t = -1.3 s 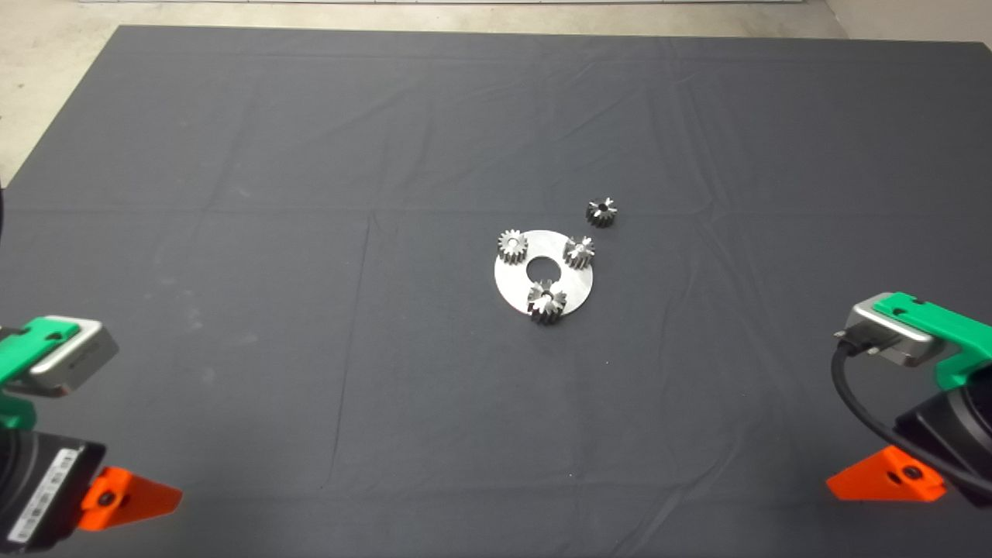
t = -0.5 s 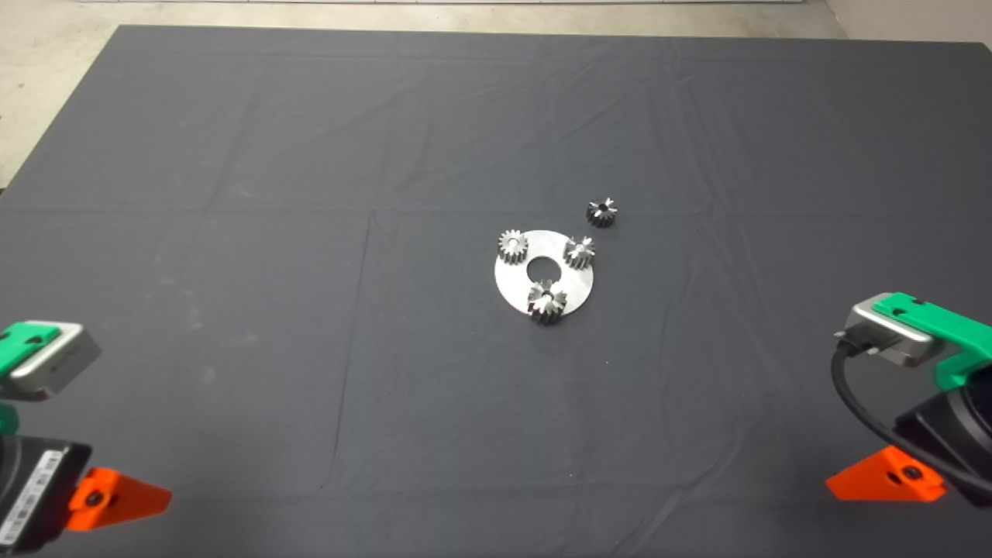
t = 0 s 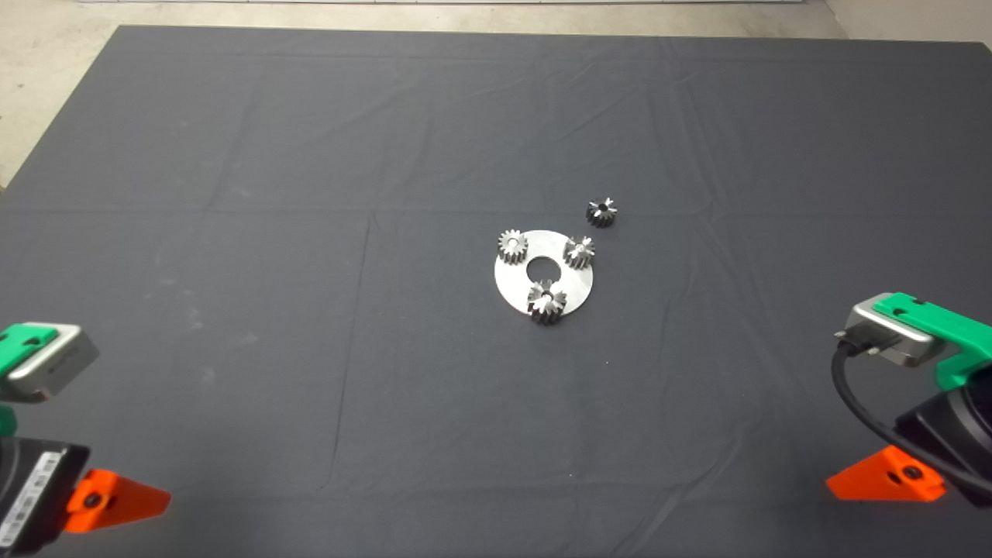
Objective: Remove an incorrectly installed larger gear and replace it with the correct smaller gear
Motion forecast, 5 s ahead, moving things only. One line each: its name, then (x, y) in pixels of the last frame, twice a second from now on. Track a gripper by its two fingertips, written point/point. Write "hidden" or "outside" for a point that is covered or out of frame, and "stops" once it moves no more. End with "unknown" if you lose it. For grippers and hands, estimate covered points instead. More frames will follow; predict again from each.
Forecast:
robot's right gripper: (847, 490)/(924, 445) (845, 491)/(921, 444) (831, 492)/(902, 438) (741, 416)/(806, 363) (633, 379)/(690, 329) (598, 344)/(649, 295) (582, 343)/(626, 288) (561, 329)/(602, 275) (550, 332)/(592, 281) (534, 340)/(576, 293) (514, 325)/(557, 281)

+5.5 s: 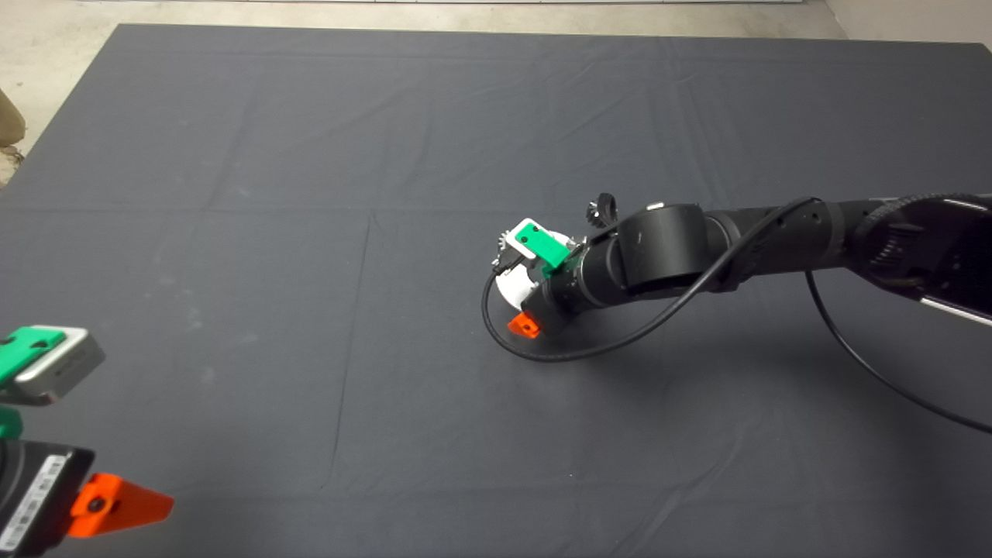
large metal bevel gear: hidden (546, 302) (546, 302) (546, 302) (546, 302) (546, 302) (546, 302) (546, 302) (547, 304) (564, 297) (623, 288)
robot's right gripper: (515, 321)/(558, 278) (519, 319)/(562, 278) (524, 321)/(563, 284) (533, 318)/(566, 287) (535, 316)/(564, 289) (537, 314)/(561, 292) (538, 313)/(560, 293) (539, 313)/(560, 294) (539, 317)/(560, 296) (556, 312)/(578, 290) (618, 302)/(642, 283)

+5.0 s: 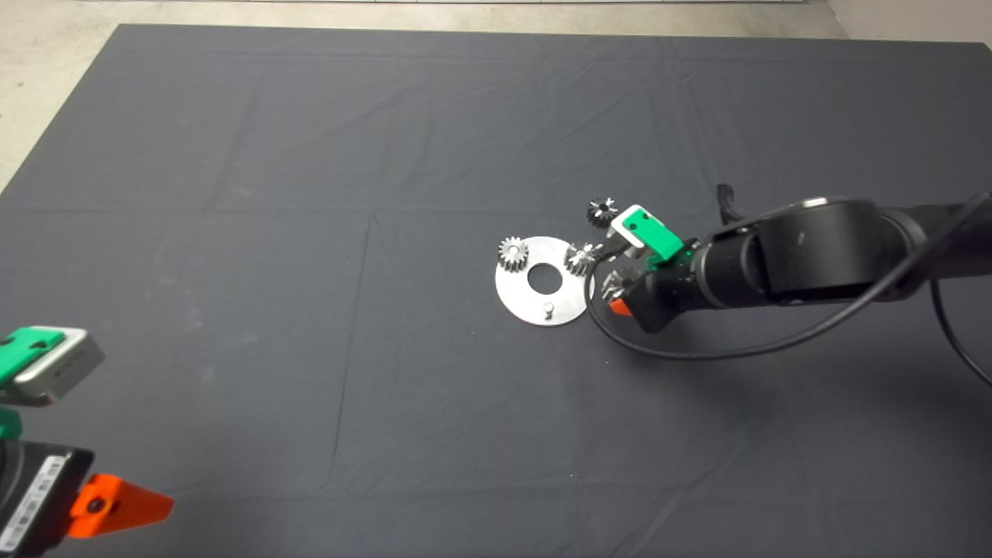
large metal bevel gear: (623, 288) (657, 328) (678, 352) stops
robot's right gripper: (618, 302)/(642, 283) (667, 352)/(690, 335) (674, 361)/(698, 344) (672, 362)/(698, 342) (671, 335)/(704, 312) (700, 200)/(745, 184) (643, 190)/(690, 177) (590, 202)/(640, 189) (582, 218)/(637, 204) (591, 214)/(646, 201) (587, 224)/(640, 212)

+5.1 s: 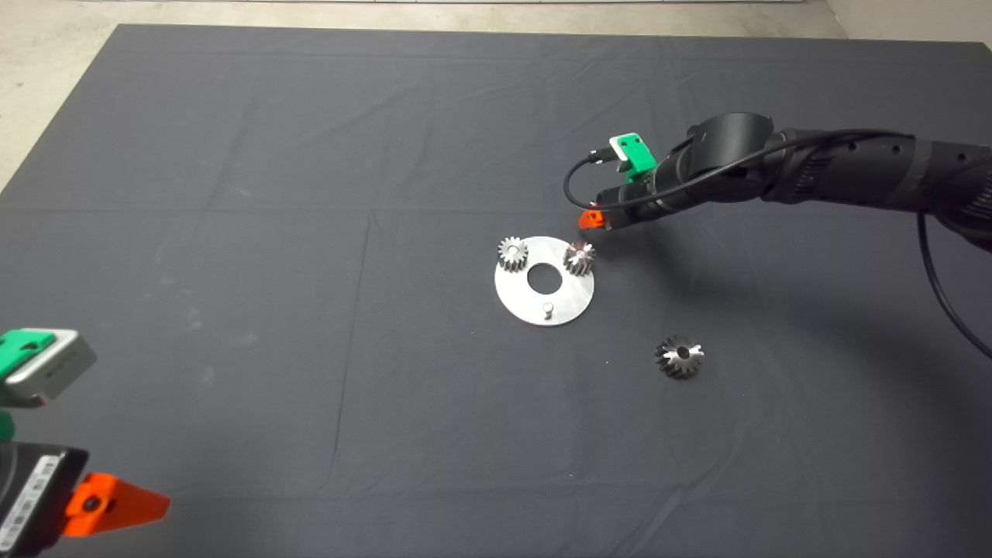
robot's right gripper: (587, 223)/(641, 210) (587, 218)/(639, 204) (589, 212)/(636, 202) (589, 209)/(629, 202) (586, 208)/(623, 202) (583, 216)/(616, 211) (590, 214)/(618, 210) (591, 214)/(613, 210) (592, 214)/(613, 210) (595, 207)/(616, 204) (611, 167)/(632, 161)

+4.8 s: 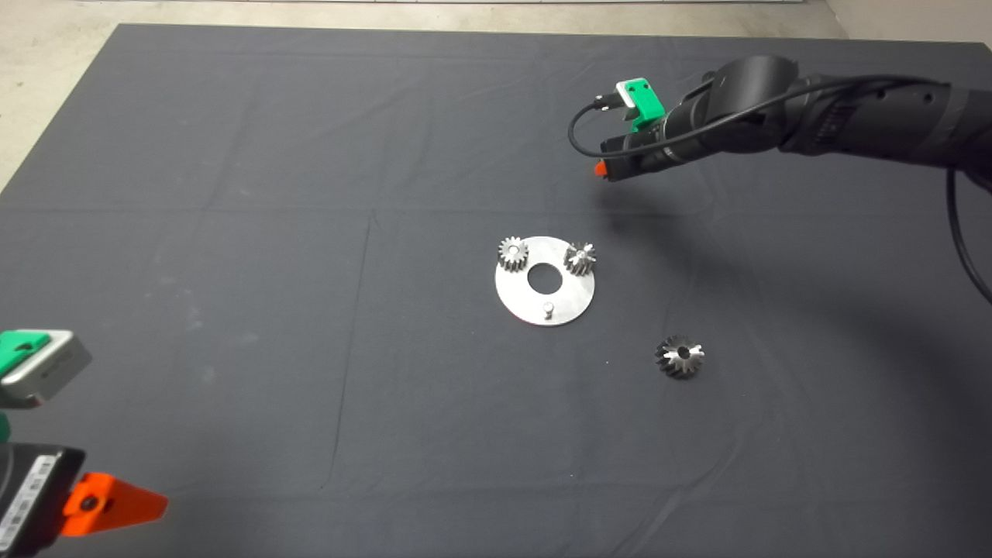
small metal bevel gear: hidden (601, 183) (581, 205) (569, 243) (570, 279) (567, 297) (558, 303) (551, 307) (553, 302) stops
robot's right gripper: (604, 169)/(626, 165) (600, 182)/(621, 173) (576, 215)/(595, 201) (560, 253)/(577, 236) (566, 299)/(579, 277) (564, 323)/(575, 299) (548, 320)/(559, 297) (547, 320)/(559, 298) stops

